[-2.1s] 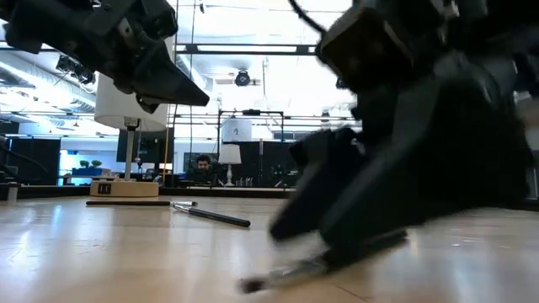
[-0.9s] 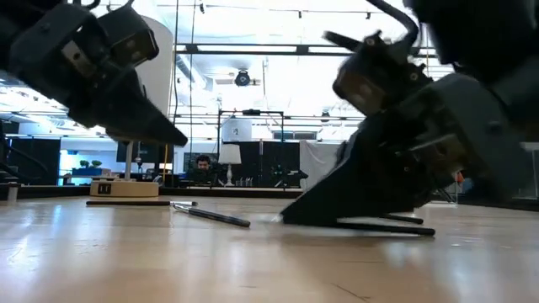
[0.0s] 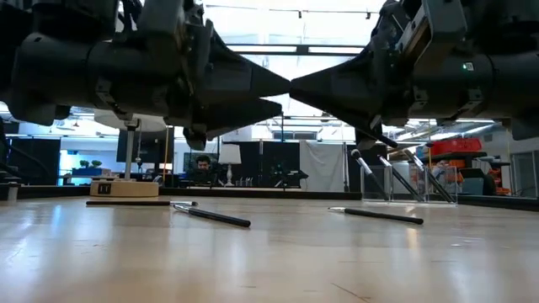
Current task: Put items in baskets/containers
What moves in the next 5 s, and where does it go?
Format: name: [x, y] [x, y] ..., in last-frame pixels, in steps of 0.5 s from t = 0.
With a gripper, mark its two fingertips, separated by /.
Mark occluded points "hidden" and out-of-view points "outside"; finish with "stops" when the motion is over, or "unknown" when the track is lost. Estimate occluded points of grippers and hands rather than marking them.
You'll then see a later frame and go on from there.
thin black makeup brush: [334, 109] [334, 110] [332, 113] [316, 131] [327, 145] [348, 144] [379, 56] [390, 122] [400, 151] [404, 173] [405, 176]
robot's left gripper: [281, 111]/[288, 89] [284, 88]/[288, 76] [287, 80]/[288, 79] [286, 105]/[286, 104] [288, 104]/[289, 102] [279, 88]/[279, 74] [242, 118]/[247, 110] [251, 141]/[255, 136] [276, 112]/[284, 106] stops
robot's right gripper: [292, 89]/[292, 90] [292, 86]/[292, 86] [297, 85]/[297, 91] [334, 102]/[331, 118] [290, 121]/[292, 128] [317, 130]/[317, 131] [367, 46]/[367, 47] [382, 113]/[382, 114] [393, 144]/[393, 144] [397, 169]/[398, 169] [388, 160]/[397, 160]

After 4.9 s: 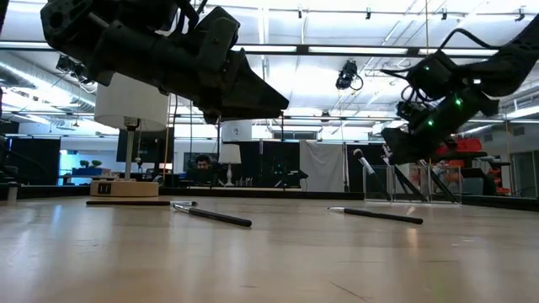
thin black makeup brush: [376, 215] [376, 215] [376, 215] [376, 215] [376, 215] [378, 215] [391, 214] [394, 203] [382, 176] [351, 106] [328, 55]
robot's left gripper: [280, 113]/[287, 105] [279, 111]/[286, 102] [246, 128]/[251, 124] [215, 141]/[219, 134] [218, 140]/[223, 134] [220, 140]/[226, 134] [220, 140]/[227, 134] [221, 141]/[227, 134] [228, 139]/[227, 130] [263, 124]/[261, 107] [298, 86]/[301, 63]
robot's right gripper: [391, 165]/[398, 165] [390, 143]/[400, 142] [351, 104]/[355, 107] [328, 127]/[330, 130] [339, 179]/[353, 180] [352, 233]/[364, 230] [379, 233]/[380, 233] [388, 223]/[388, 223] [355, 187]/[355, 187] [311, 96]/[311, 96] [299, 37]/[299, 38]

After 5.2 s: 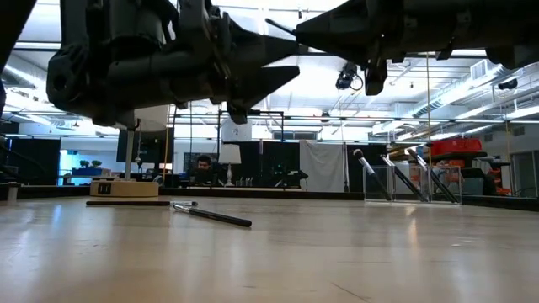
thin black makeup brush: [325, 47] [325, 45] [325, 47] [322, 70] [323, 137] [344, 162] [359, 161] [359, 132] [361, 114] [369, 144] [375, 171]
robot's left gripper: [300, 71]/[299, 49] [299, 49]/[295, 25] [298, 38]/[295, 24] [297, 33]/[297, 31] [303, 114]/[303, 113] [332, 132]/[333, 131] [329, 120]/[330, 115] [262, 142]/[264, 136] [254, 110]/[256, 96] stops
robot's right gripper: [299, 32]/[299, 33] [300, 30]/[300, 31] [300, 33]/[300, 34] [304, 64]/[305, 71] [353, 104]/[351, 121] [325, 149]/[326, 157] [332, 156]/[332, 157] [342, 116]/[342, 116] [352, 103]/[353, 103] [365, 151]/[366, 151] [367, 162]/[371, 162]

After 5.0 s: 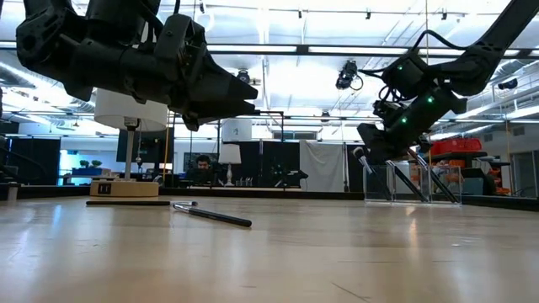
long black makeup brush: [141, 203] [141, 203] [141, 203] [141, 203] [141, 203] [141, 203] [141, 203] [141, 203] [141, 203] [141, 203] [155, 192]
robot's left gripper: [255, 108]/[257, 95] [255, 109]/[257, 94] [245, 101]/[245, 87] [157, 172]/[153, 167] [150, 183]/[148, 183] [155, 178]/[153, 177] [161, 170]/[161, 169] [168, 180]/[167, 179] [164, 207]/[162, 209] [159, 221]/[159, 221] [167, 208]/[167, 208]
robot's right gripper: [368, 162]/[371, 162] [356, 127]/[365, 128] [322, 69]/[325, 77] [277, 116]/[280, 124] [271, 123]/[274, 131] [270, 115]/[273, 125] [269, 113]/[273, 122] [263, 103]/[266, 112] [261, 103]/[265, 113] [263, 91]/[266, 101] [280, 77]/[282, 86]

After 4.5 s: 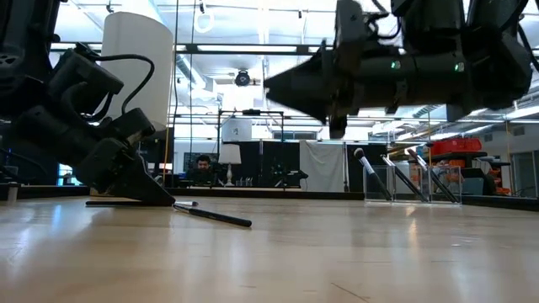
long black makeup brush: [141, 203] [156, 191] [177, 167] [206, 124] [224, 97] [224, 95] [224, 94] [225, 94] [234, 95] [307, 100] [411, 106]
robot's left gripper: [159, 221]/[158, 221] [168, 206]/[168, 205] [211, 170]/[211, 169] [240, 111]/[240, 110] [252, 85]/[252, 83] [252, 80]/[251, 78] [252, 80]/[251, 78] [252, 80]/[251, 78] [252, 82]/[251, 79] [252, 110]/[251, 98] [250, 122]/[250, 109]
robot's right gripper: [264, 86]/[267, 96] [281, 78]/[283, 88] [288, 119]/[291, 127] [265, 132]/[271, 142] [247, 76]/[252, 86] [254, 74]/[258, 83] [254, 73]/[256, 78] [255, 63]/[257, 68] [255, 66]/[255, 67] [304, 68]/[304, 68] [405, 94]/[405, 94]

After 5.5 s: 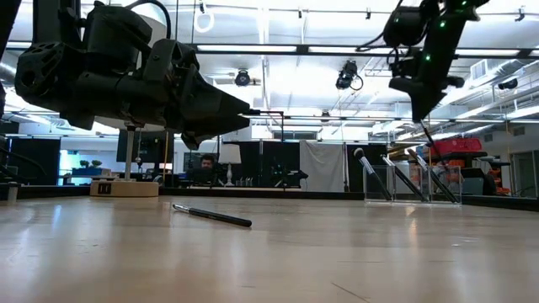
thin black makeup brush: [406, 178] [410, 179] [414, 179] stops
thin black makeup brush: [376, 177] [380, 177] [384, 177] stops
long black makeup brush: [426, 133] [432, 147] [438, 161] [445, 175] stops
black makeup brush with silver ferrule: [211, 215] [211, 215] [211, 215] [211, 215] [211, 215] [211, 215] [211, 215] [222, 214] [232, 213] [242, 212] [248, 211]
clear acrylic organizer: [413, 184] [417, 184] [421, 184] stops
robot's left gripper: [250, 123]/[250, 110] [250, 123]/[250, 110] [250, 123]/[250, 110] [250, 124]/[250, 110] [250, 123]/[250, 110] [250, 125]/[250, 110] [199, 157]/[199, 142] [111, 171]/[110, 168] [125, 148]/[128, 144] [128, 145]/[132, 140] [138, 153]/[134, 148]
robot's right gripper: [417, 122]/[417, 122] [414, 142]/[414, 142] [415, 144]/[417, 144] [425, 160]/[427, 159] [421, 143]/[429, 141] [367, 84]/[373, 89] [315, 96]/[316, 103] [201, 175]/[212, 179] [215, 221]/[227, 220] [241, 247]/[241, 246] [259, 207]/[259, 207]

